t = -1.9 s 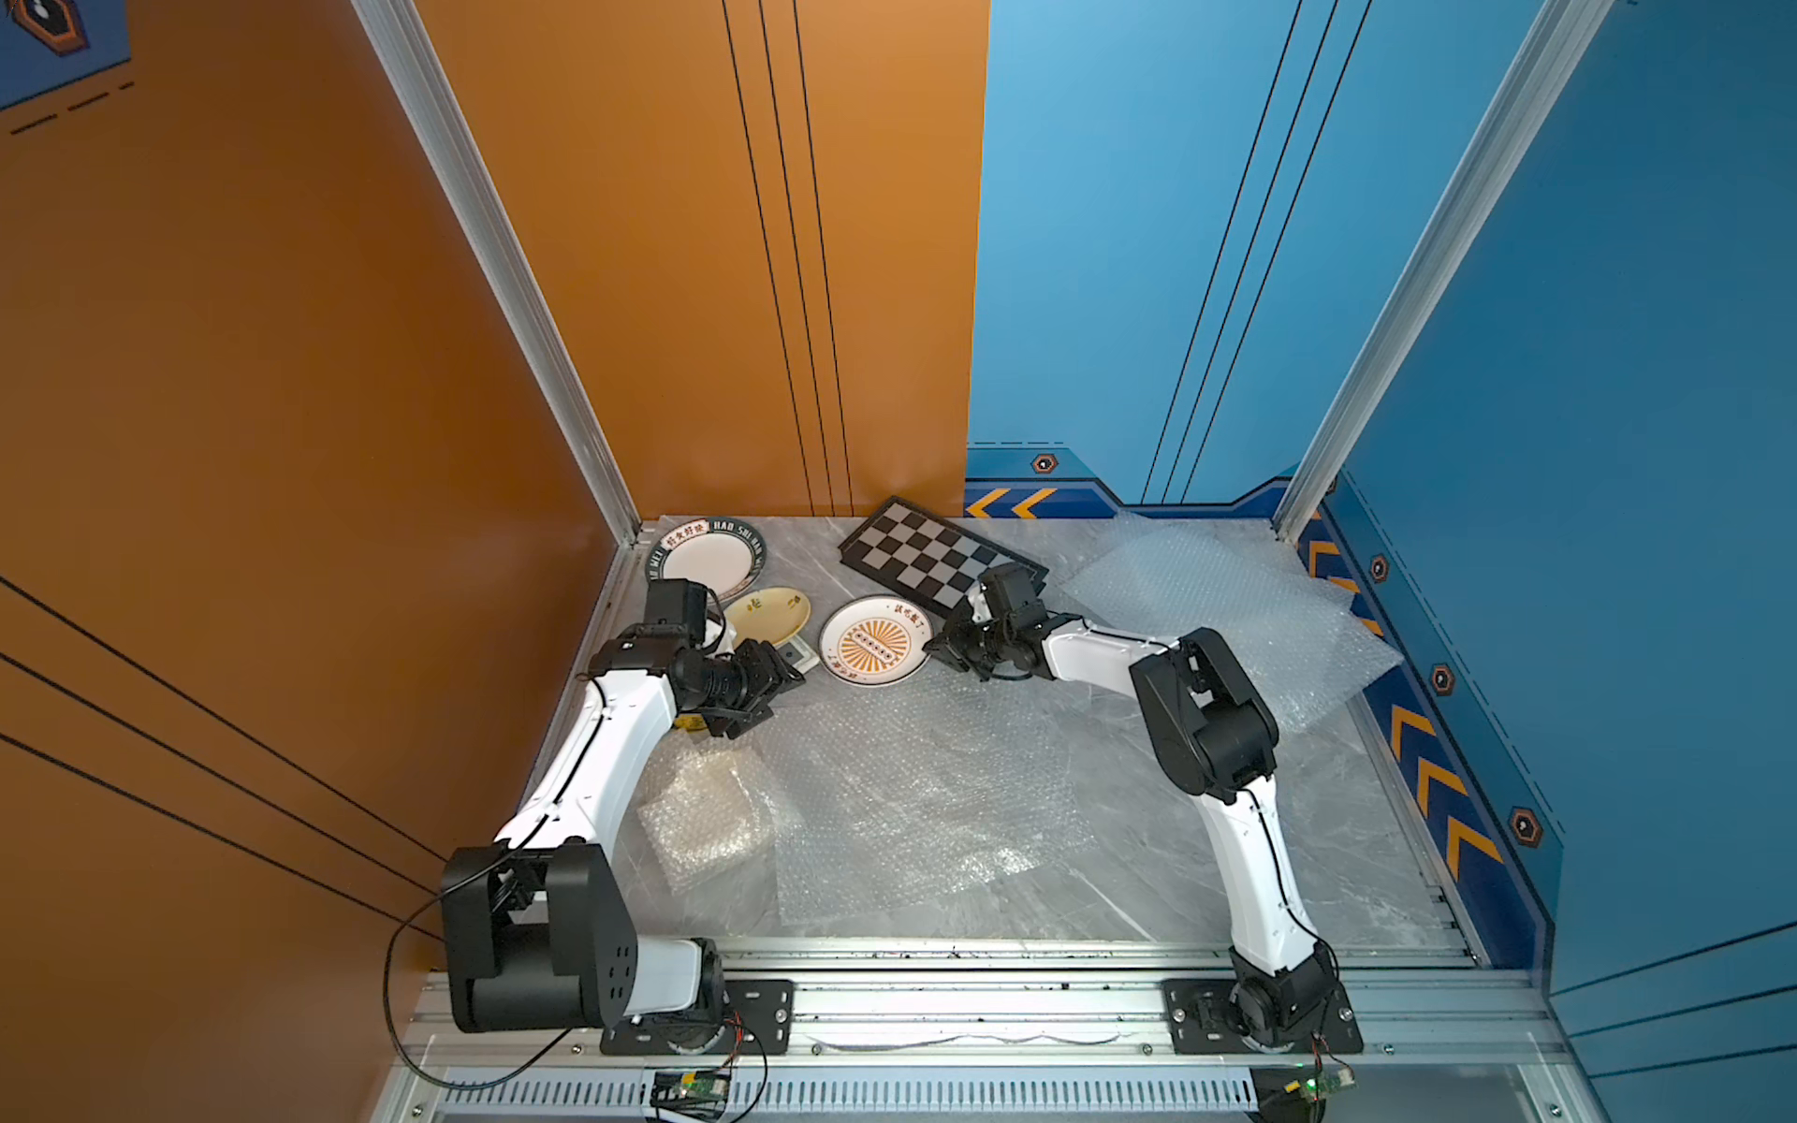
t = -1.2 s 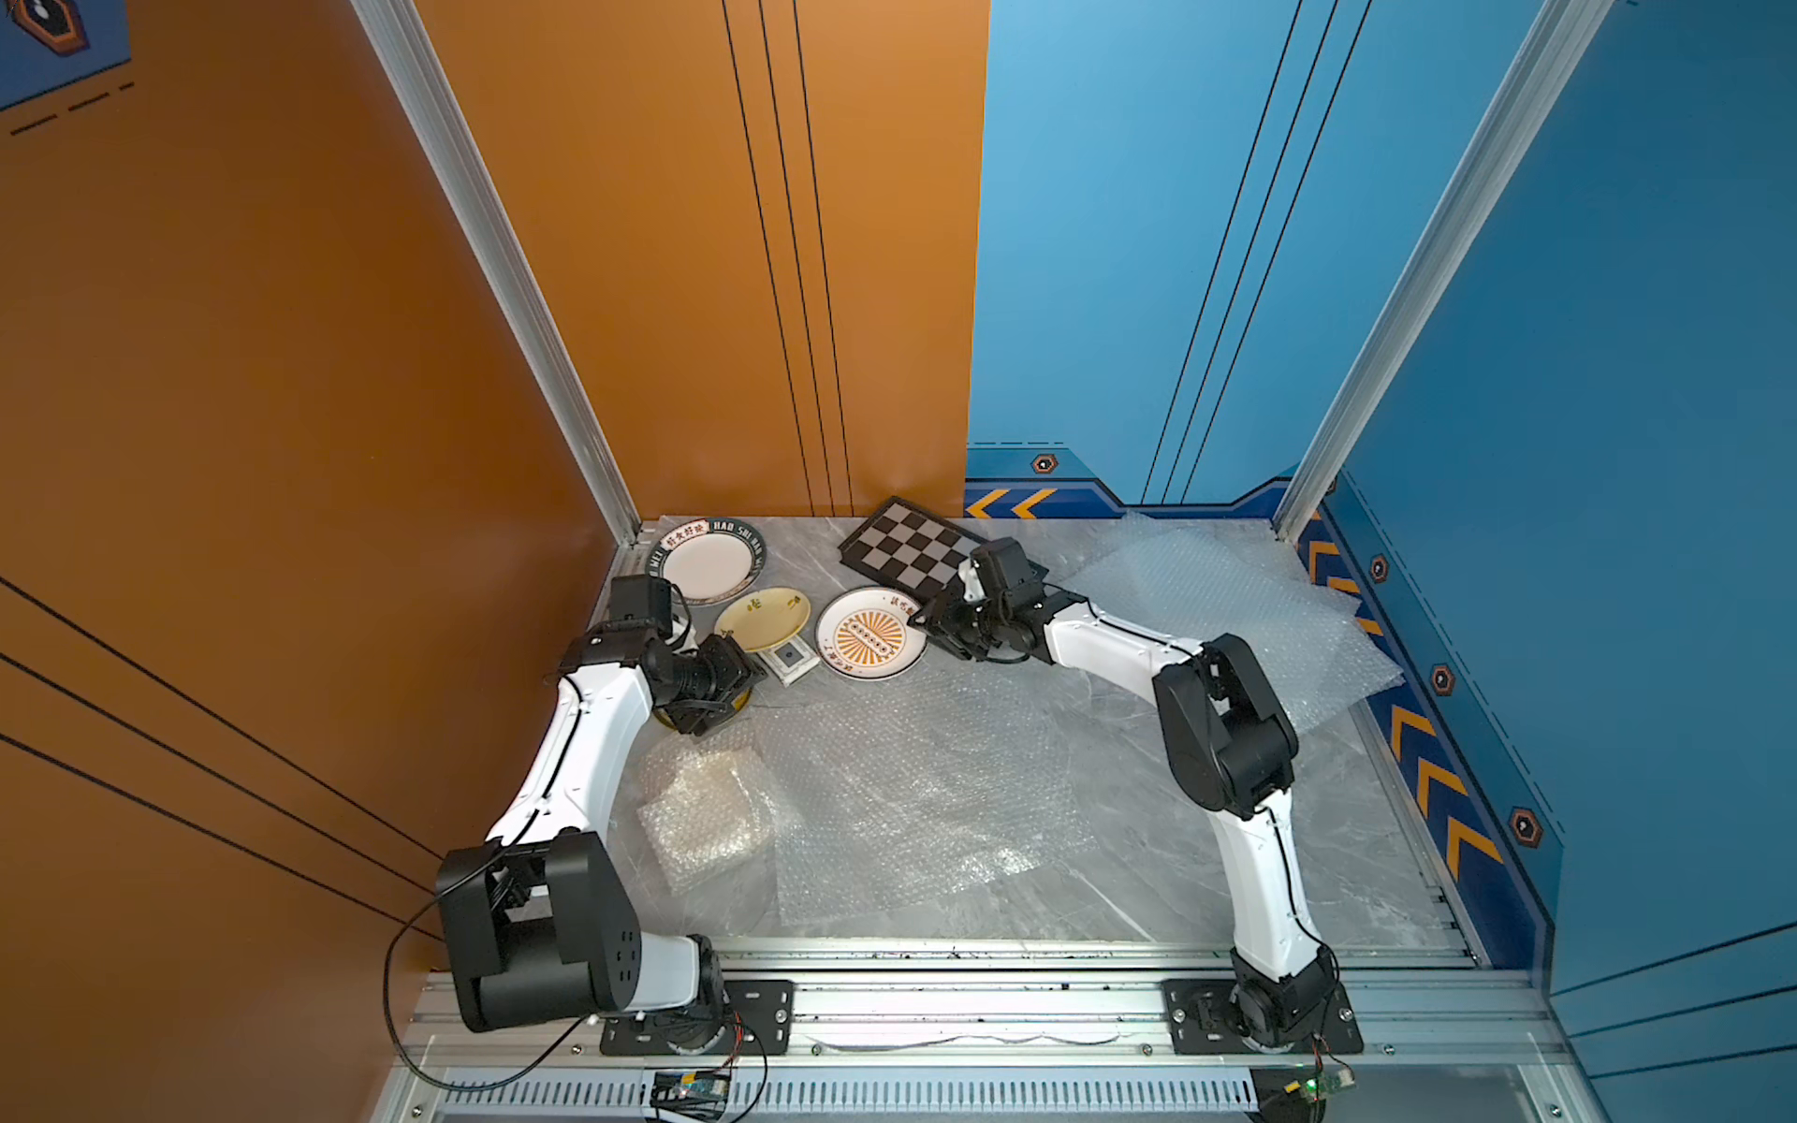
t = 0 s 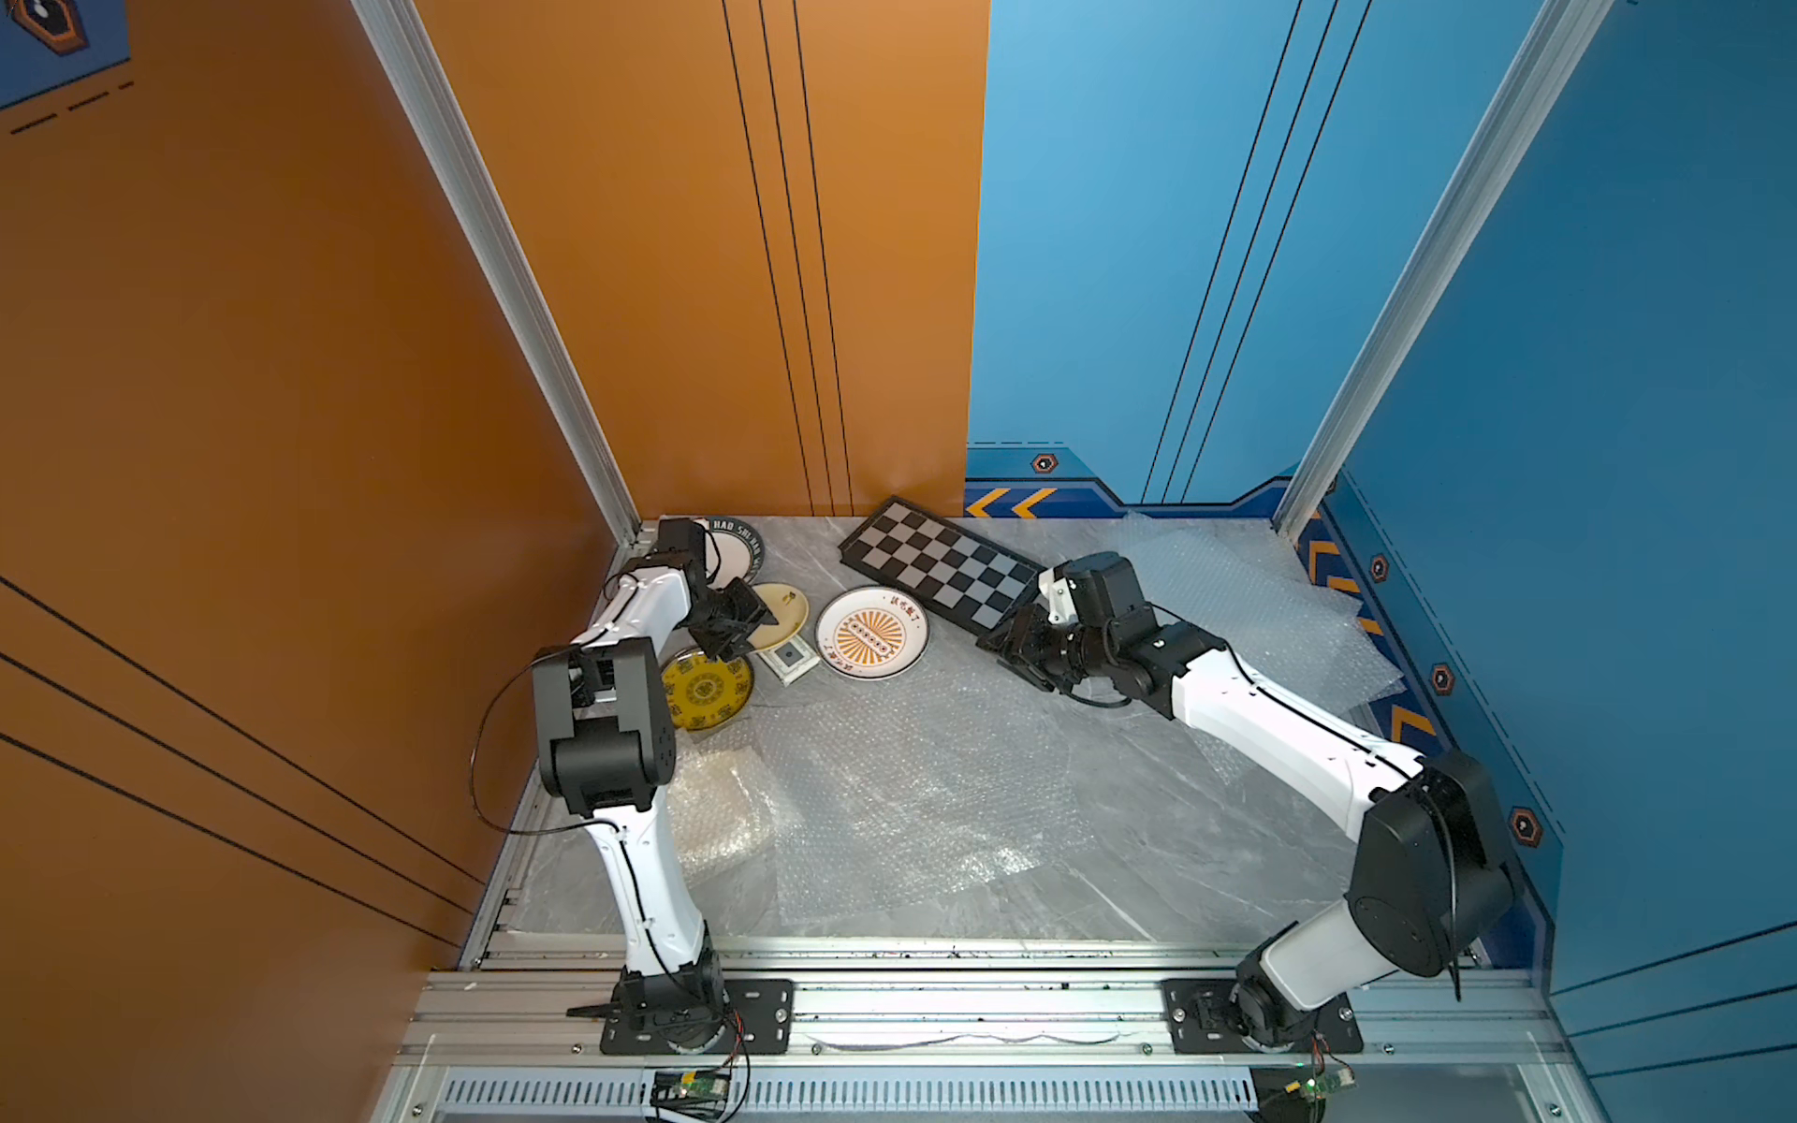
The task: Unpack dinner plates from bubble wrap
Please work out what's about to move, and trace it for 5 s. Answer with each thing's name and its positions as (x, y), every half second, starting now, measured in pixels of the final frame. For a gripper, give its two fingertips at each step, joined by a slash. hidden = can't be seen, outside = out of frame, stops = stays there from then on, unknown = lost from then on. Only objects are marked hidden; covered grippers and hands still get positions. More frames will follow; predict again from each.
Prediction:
small tan plate: (767, 618) (767, 618) (767, 618) (767, 618) (767, 618) (768, 613) (783, 600) (796, 591) (800, 584) stops
robot's left gripper: (755, 644)/(778, 620) (752, 655)/(775, 630) (752, 651)/(775, 626) (758, 638)/(782, 615) (757, 653)/(788, 622) (757, 654)/(788, 624) (767, 635)/(797, 606) (780, 632)/(810, 604) (794, 619)/(823, 593) (787, 628)/(819, 599) (757, 636)/(790, 603)
robot's right gripper: (979, 642)/(998, 658) (971, 656)/(990, 671) (978, 652)/(998, 667) (998, 632)/(1017, 649) (998, 638)/(1017, 655) (990, 648)/(1010, 665) (1007, 642)/(1026, 659) (1018, 659)/(1044, 679) (1056, 762)/(1103, 781) (1055, 801)/(1099, 810) (1030, 785)/(1057, 786)

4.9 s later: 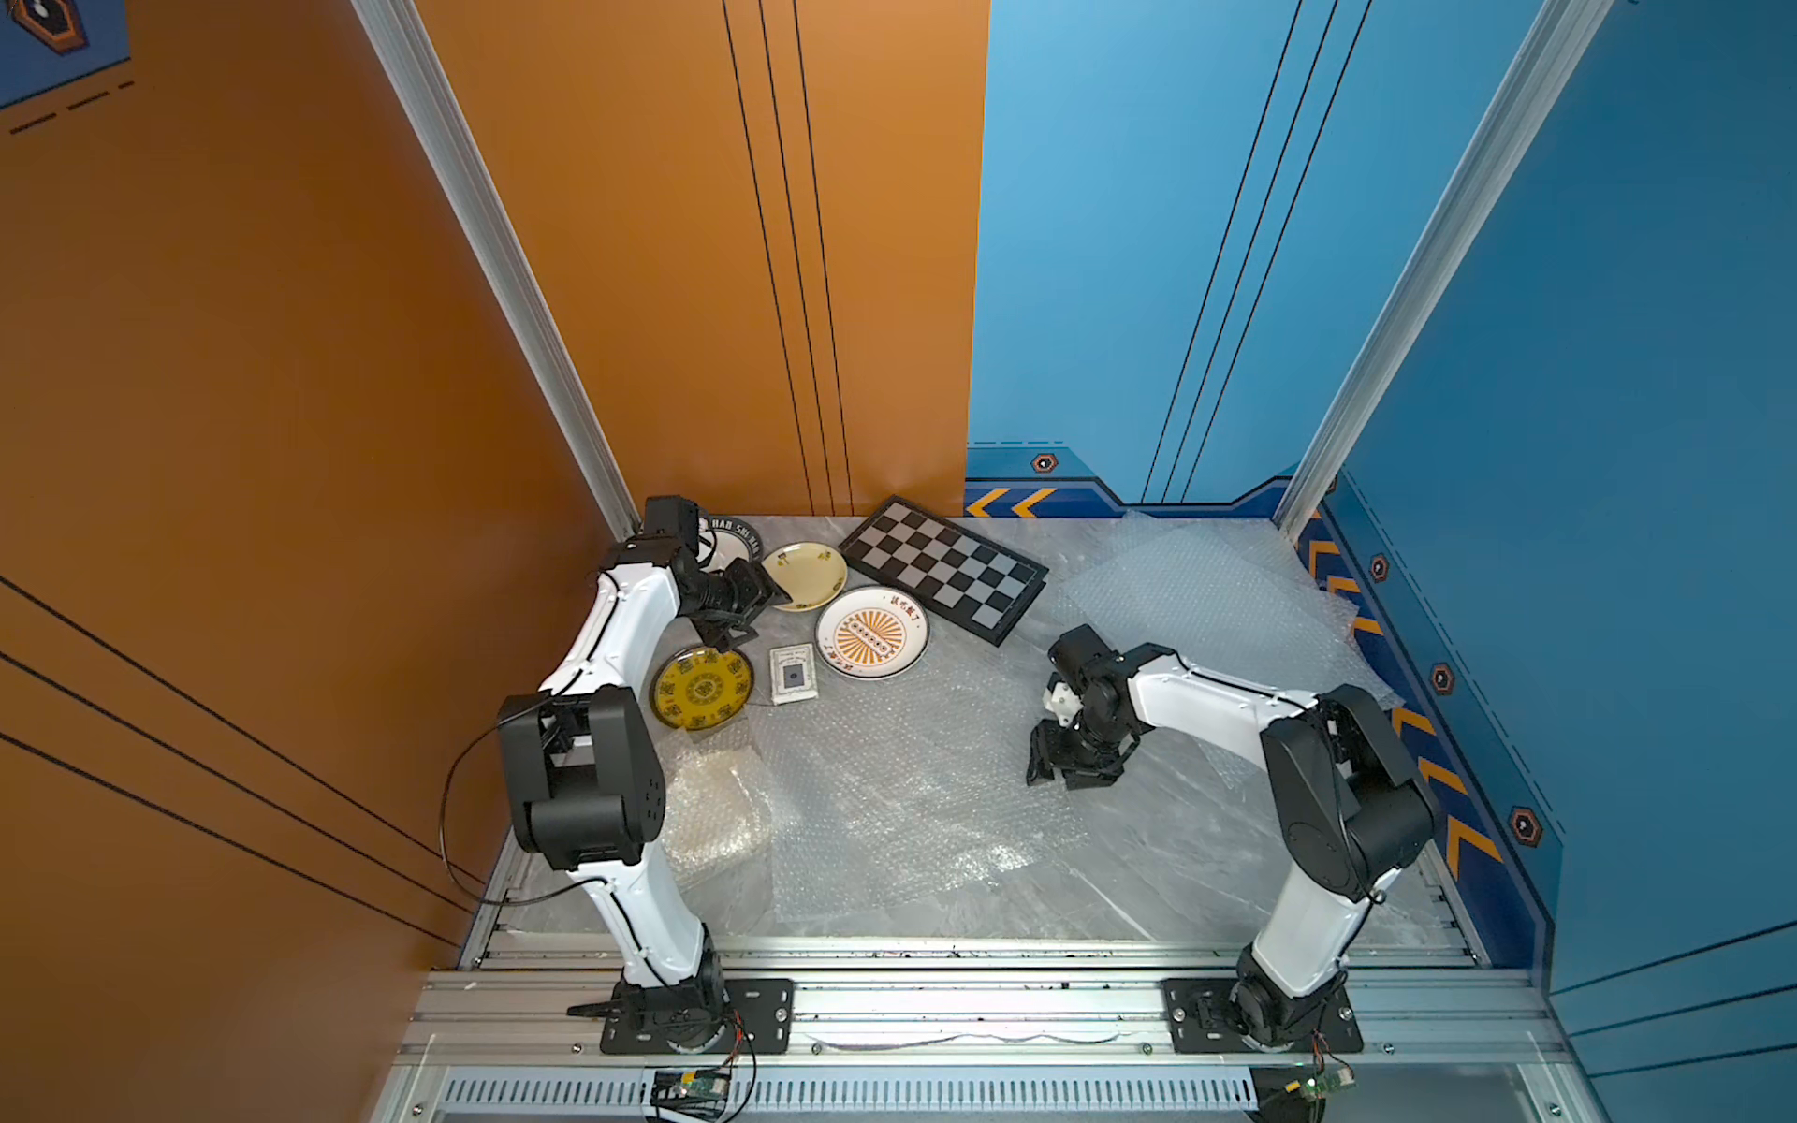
large bubble wrap sheet: (915, 797) (915, 791) (957, 746) (1074, 684) (1196, 643) (1193, 655) stops
robot's left gripper: (758, 631)/(790, 599) (758, 676)/(793, 642) (762, 675)/(797, 642) (823, 682)/(861, 654) (826, 684)/(863, 655) (819, 694)/(858, 664) (785, 668)/(828, 633) (698, 710)/(768, 672) (635, 733)/(717, 695) (568, 761)/(658, 724) (558, 768)/(650, 733)
robot's right gripper: (1029, 783)/(1065, 788) (1047, 783)/(1048, 783) (1096, 691)/(1097, 691) (1213, 637)/(1214, 637) (1307, 615)/(1308, 615) (1307, 549)/(1347, 578) (1222, 455)/(1261, 483) (933, 625)/(975, 633) (811, 788)/(858, 777) (745, 798)/(793, 778) (732, 810)/(778, 790)

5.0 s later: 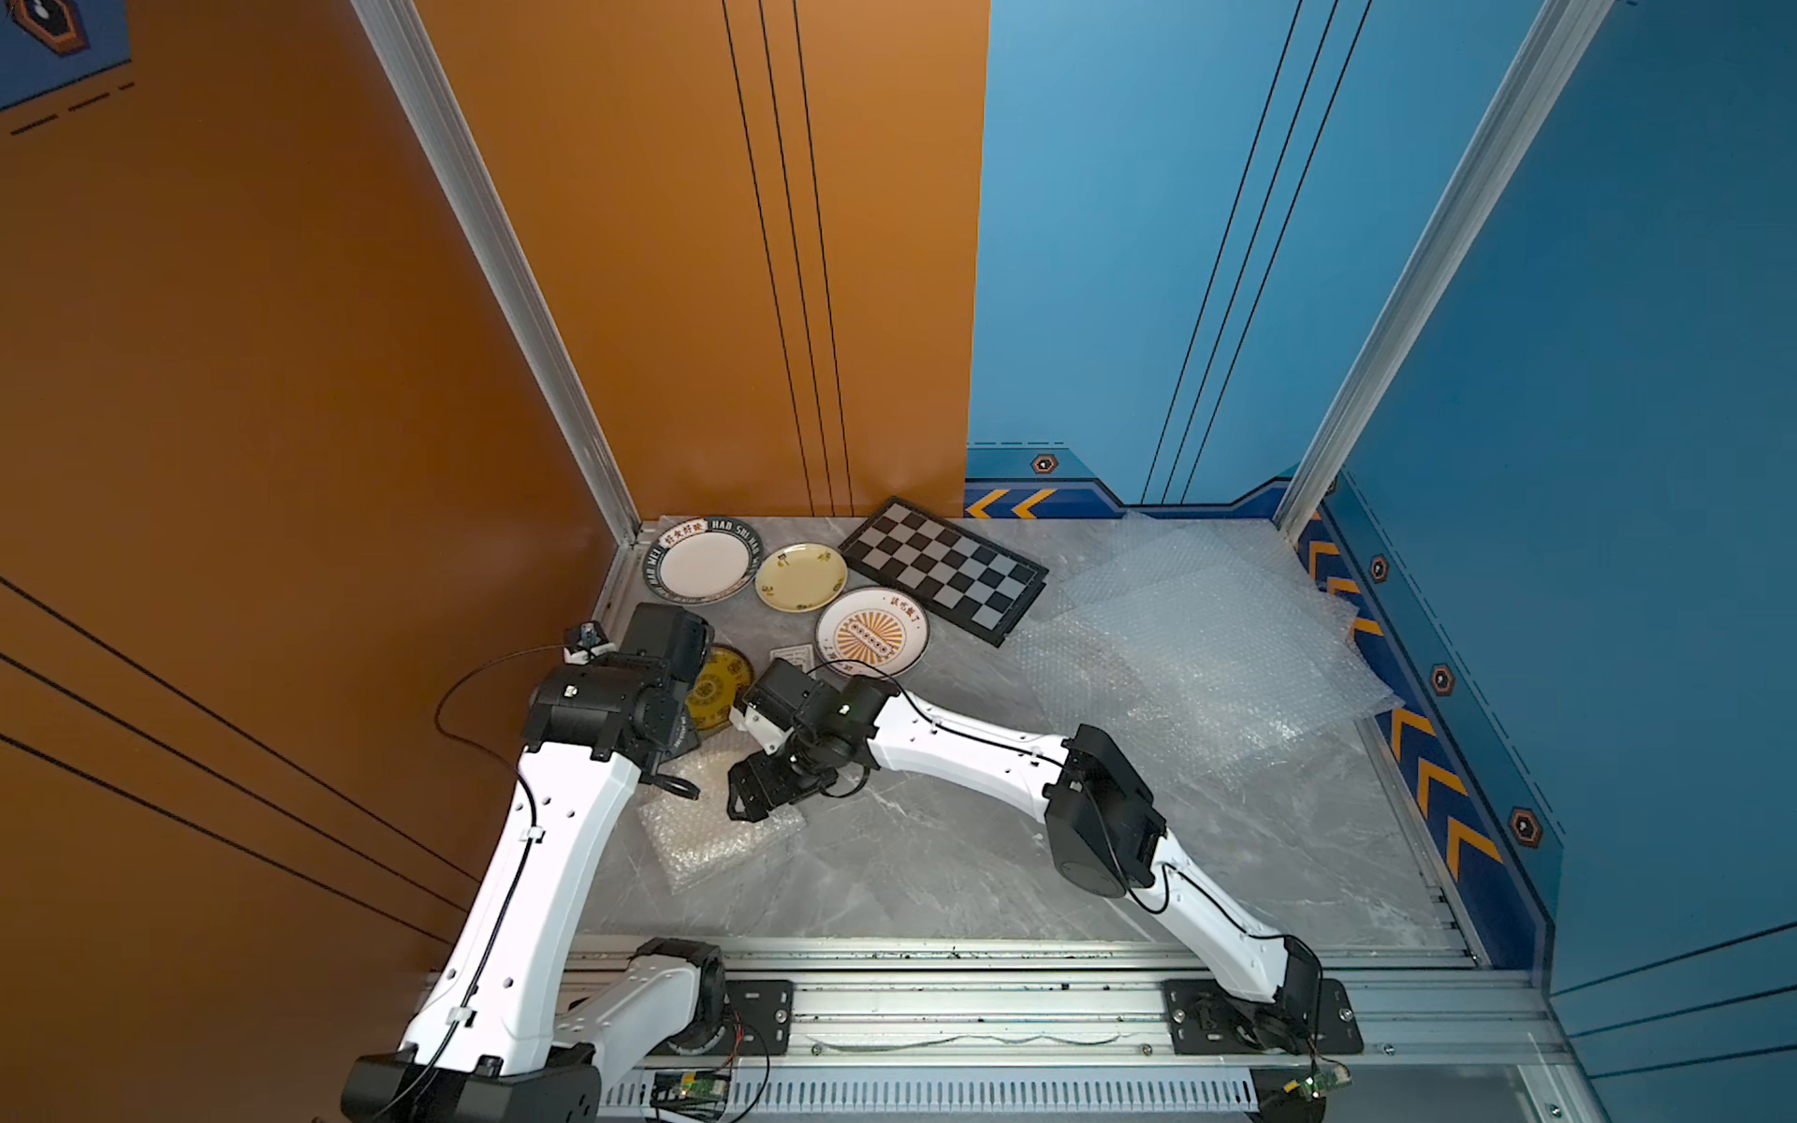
smaller bubble wrap sheet: (716, 814) (725, 810) (788, 782) (859, 750) stops
cream plate with dark motif: (713, 814) (722, 808) (786, 779) (859, 748) (856, 752) hidden (856, 752) stops
robot's left gripper: (558, 768)/(650, 733) (561, 766)/(654, 734) (581, 755)/(673, 727) (674, 736)/(755, 709) (719, 807)/(778, 755) (727, 820)/(776, 763) (728, 818)/(774, 763) (746, 809)/(790, 759) (765, 813)/(802, 769) (778, 800)/(816, 754) (784, 793)/(823, 748)
robot's right gripper: (732, 812)/(778, 791) (763, 786)/(766, 785) (814, 767)/(815, 767) (903, 684)/(939, 678) (843, 780)/(885, 750) (848, 827)/(877, 775) (860, 785)/(877, 758) (868, 773)/(868, 772) (868, 774)/(869, 772) (871, 778)/(872, 777) (884, 745)/(885, 744)

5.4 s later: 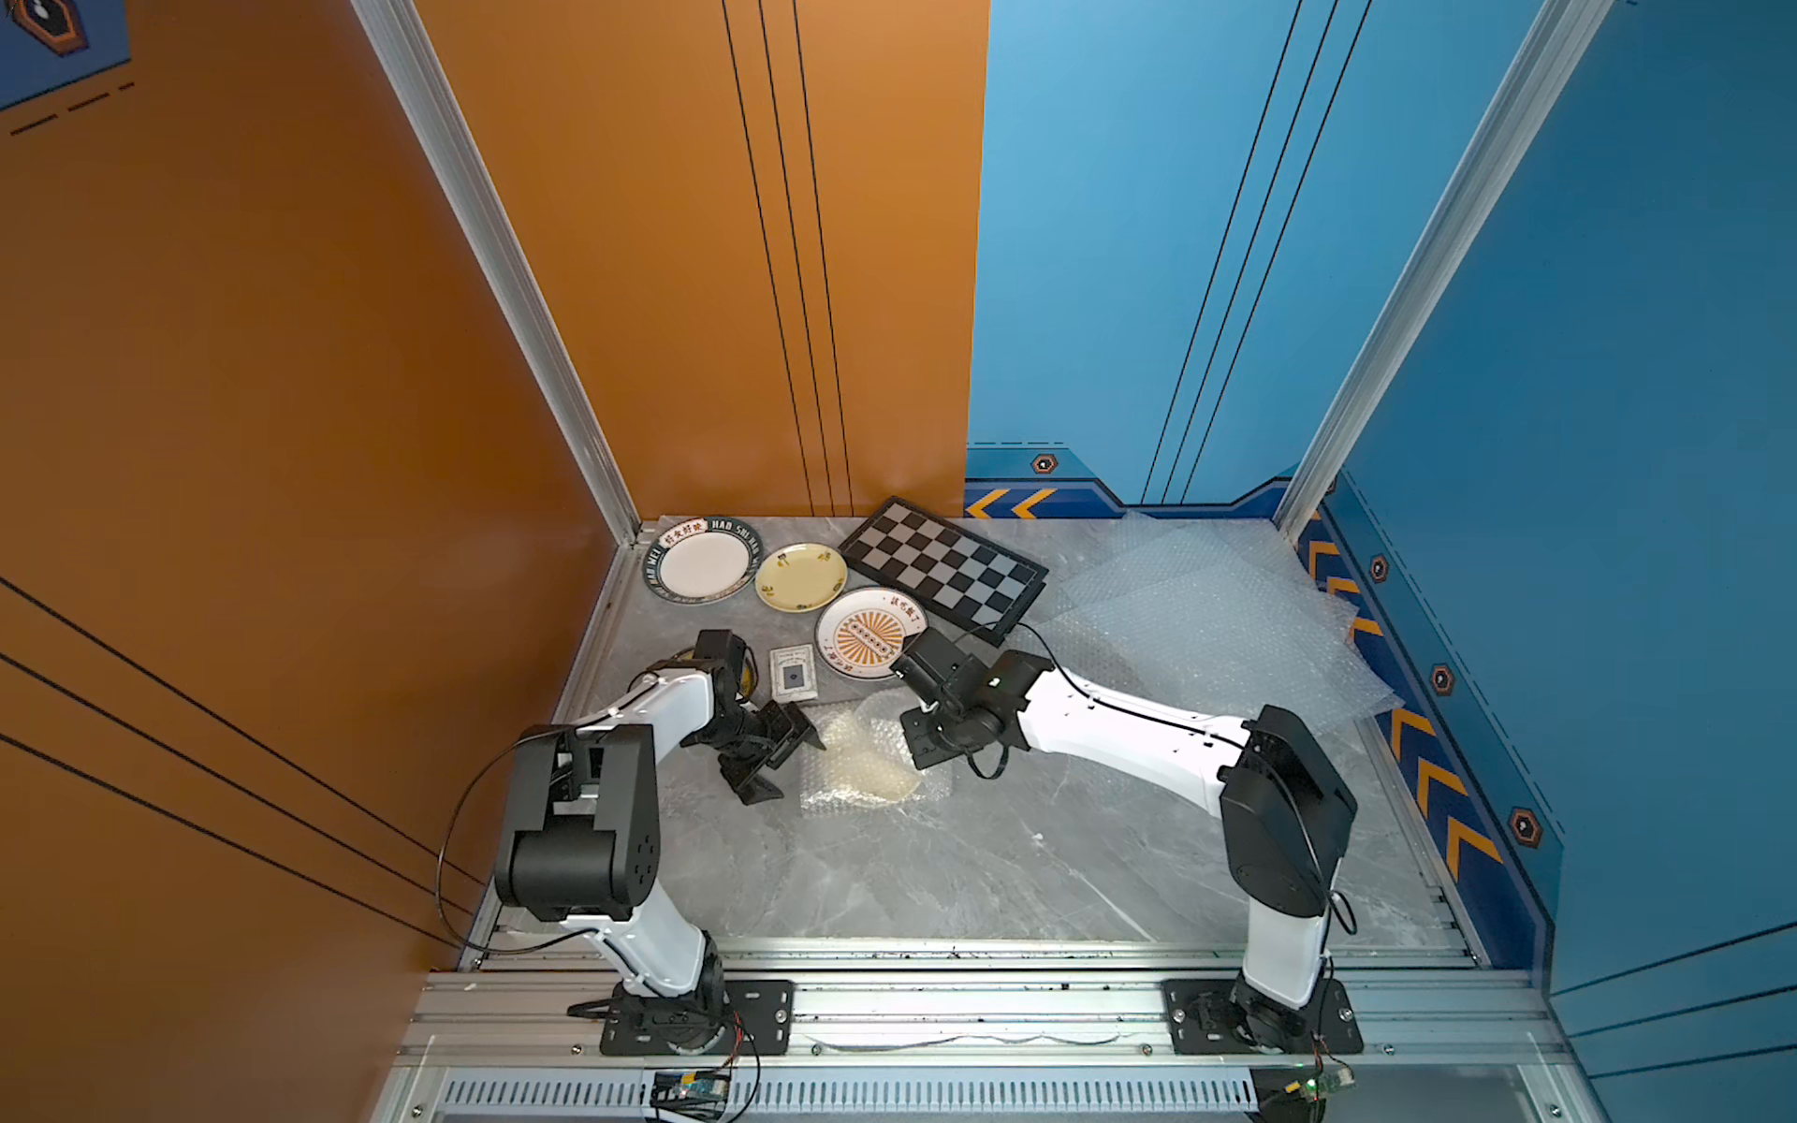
robot's left gripper: (784, 793)/(824, 749) (787, 792)/(828, 750) (795, 791)/(837, 750) (800, 791)/(843, 751) (806, 791)/(849, 752) (813, 794)/(857, 755) (819, 794)/(863, 756) (817, 792)/(860, 754) (800, 759)/(843, 728) (817, 821)/(860, 786) (829, 786)/(857, 763)
robot's right gripper: (925, 738)/(926, 737) (960, 743)/(961, 743) (920, 719)/(961, 716) (851, 729)/(903, 706) (849, 720)/(895, 708) (860, 715)/(905, 707) (857, 717)/(907, 708) (885, 718)/(885, 718) stops

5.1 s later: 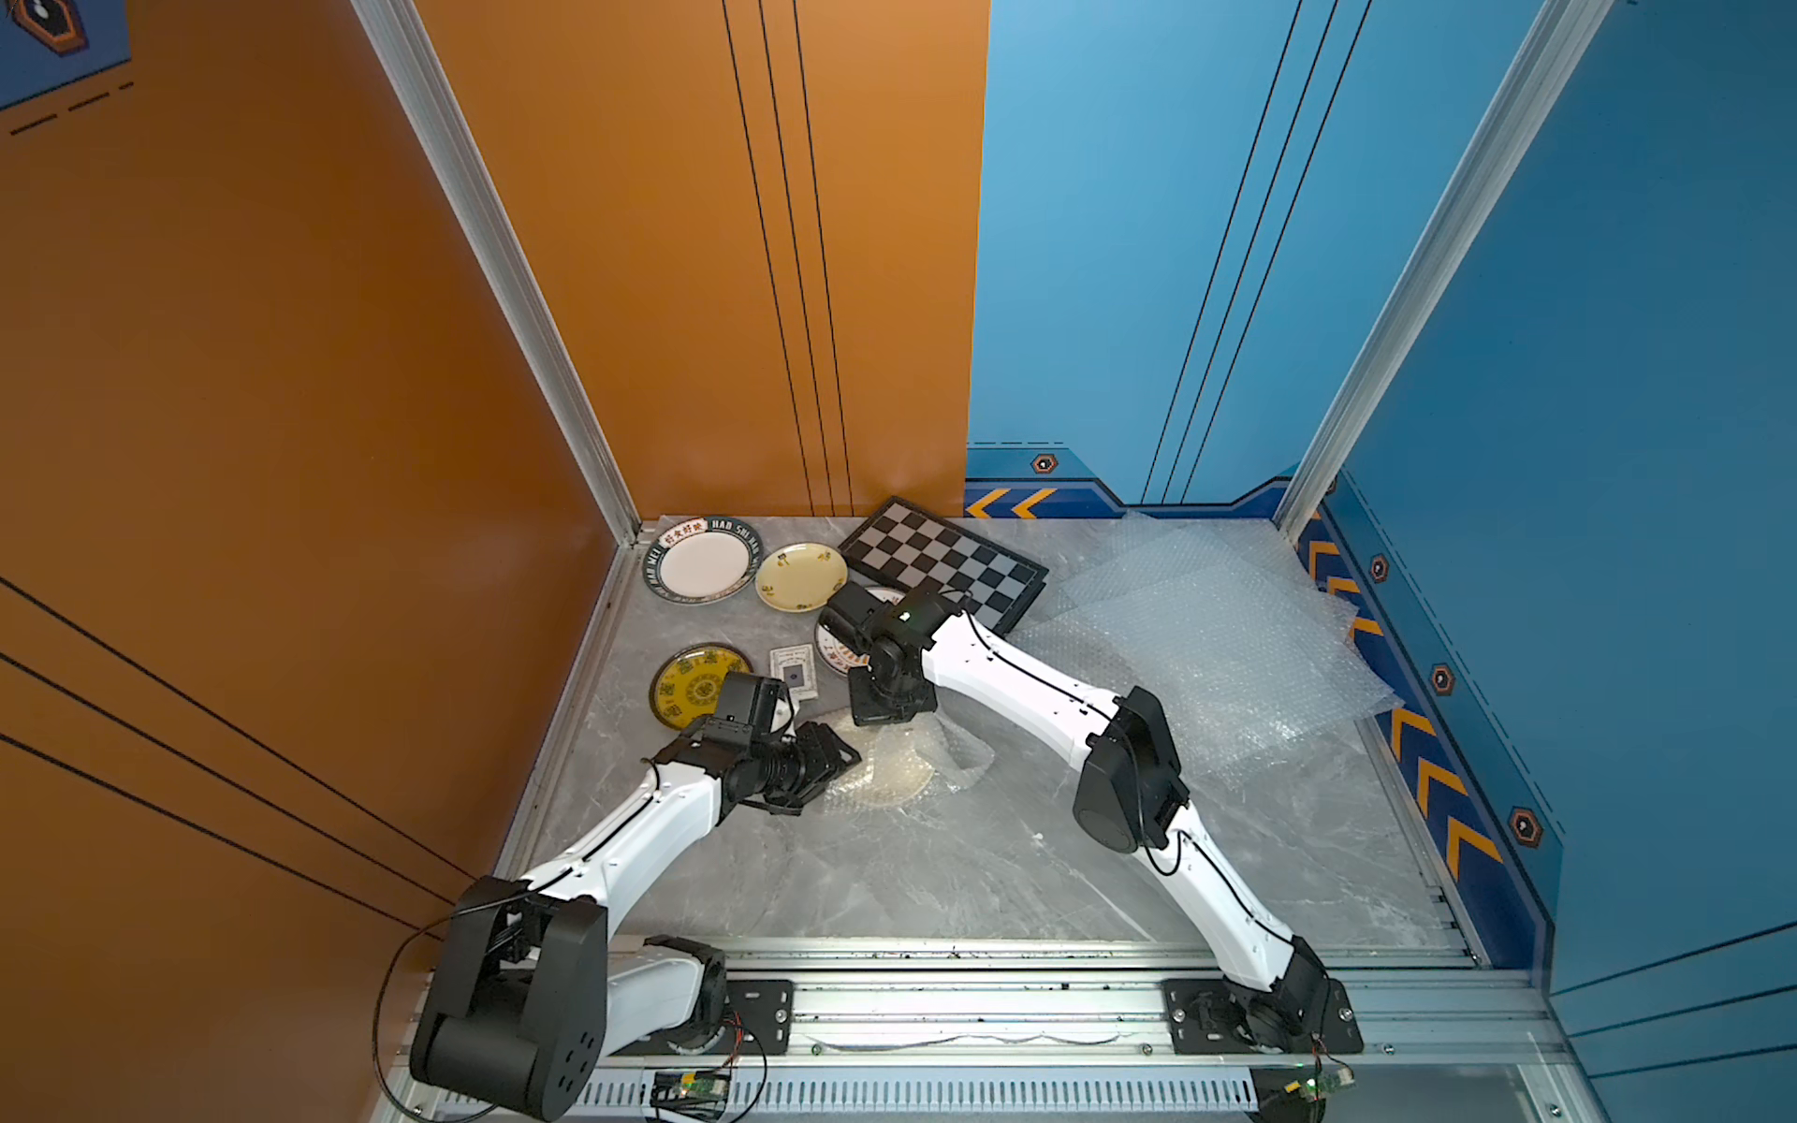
robot's left gripper: (833, 780)/(860, 758) (857, 762)/(858, 761) (842, 774)/(843, 773) (830, 786)/(831, 786) (827, 782)/(828, 782) (835, 768)/(838, 766) (883, 789)/(891, 785) (925, 817)/(941, 814) (986, 819)/(1004, 820) (892, 757)/(915, 752) (814, 782)/(857, 753)
robot's right gripper: (883, 716)/(884, 716) (886, 712)/(887, 712) (893, 704)/(894, 704) (922, 687)/(923, 687) (1027, 672)/(1063, 689) (965, 654)/(1012, 667) (936, 670)/(983, 684) (895, 736)/(944, 744) (979, 718)/(1035, 730) (968, 686)/(1016, 703) (932, 701)/(977, 718)

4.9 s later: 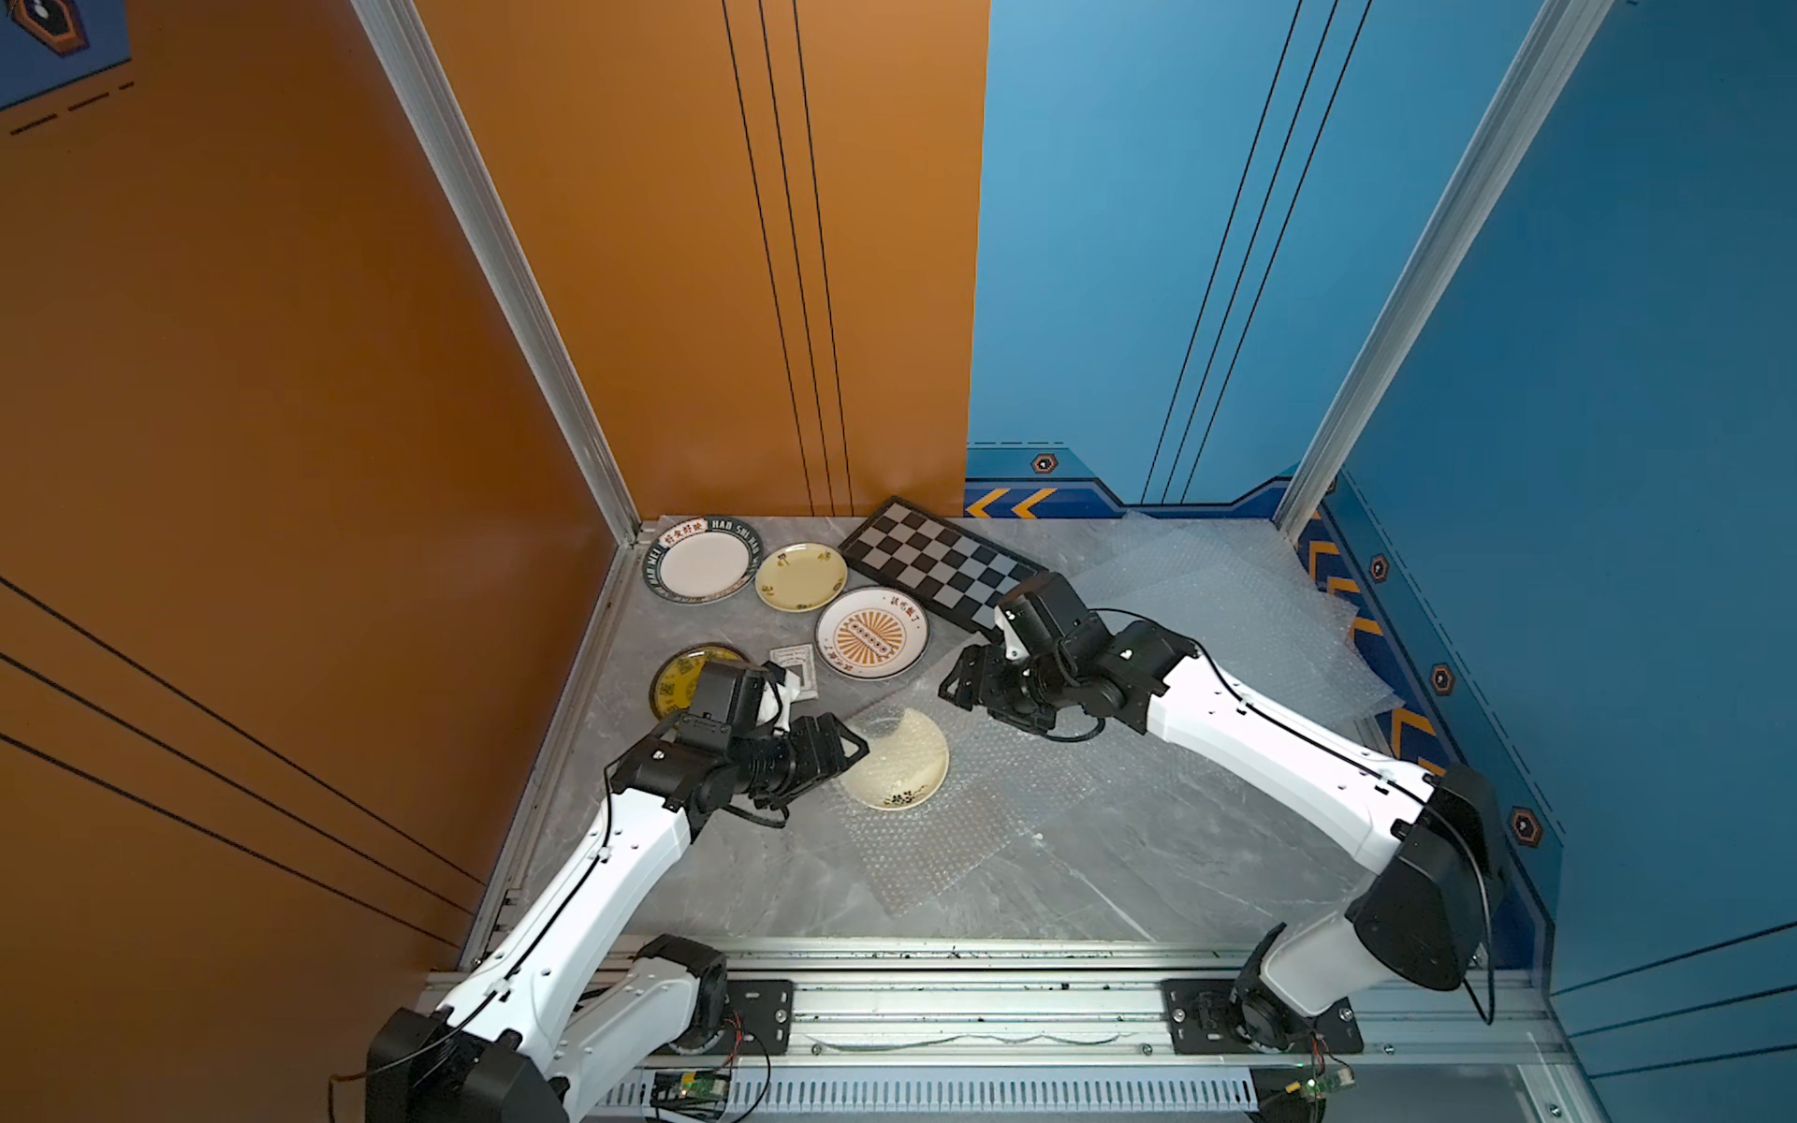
robot's left gripper: (824, 773)/(866, 748) (802, 799)/(844, 764) (797, 801)/(838, 763) (800, 812)/(841, 774) (828, 806)/(870, 774) (843, 788)/(867, 769) (860, 767)/(861, 766) (850, 737)/(851, 736) (822, 695)/(823, 694) (808, 691)/(808, 690) (807, 714)/(807, 714)
robot's right gripper: (941, 692)/(986, 709) (913, 739)/(953, 753) (892, 770)/(928, 781) (909, 799)/(942, 808) (931, 803)/(962, 813) (942, 805)/(972, 816) (943, 806)/(973, 816) (946, 799)/(977, 810) (960, 814)/(990, 822) (974, 820)/(1002, 829) (943, 782)/(978, 789)

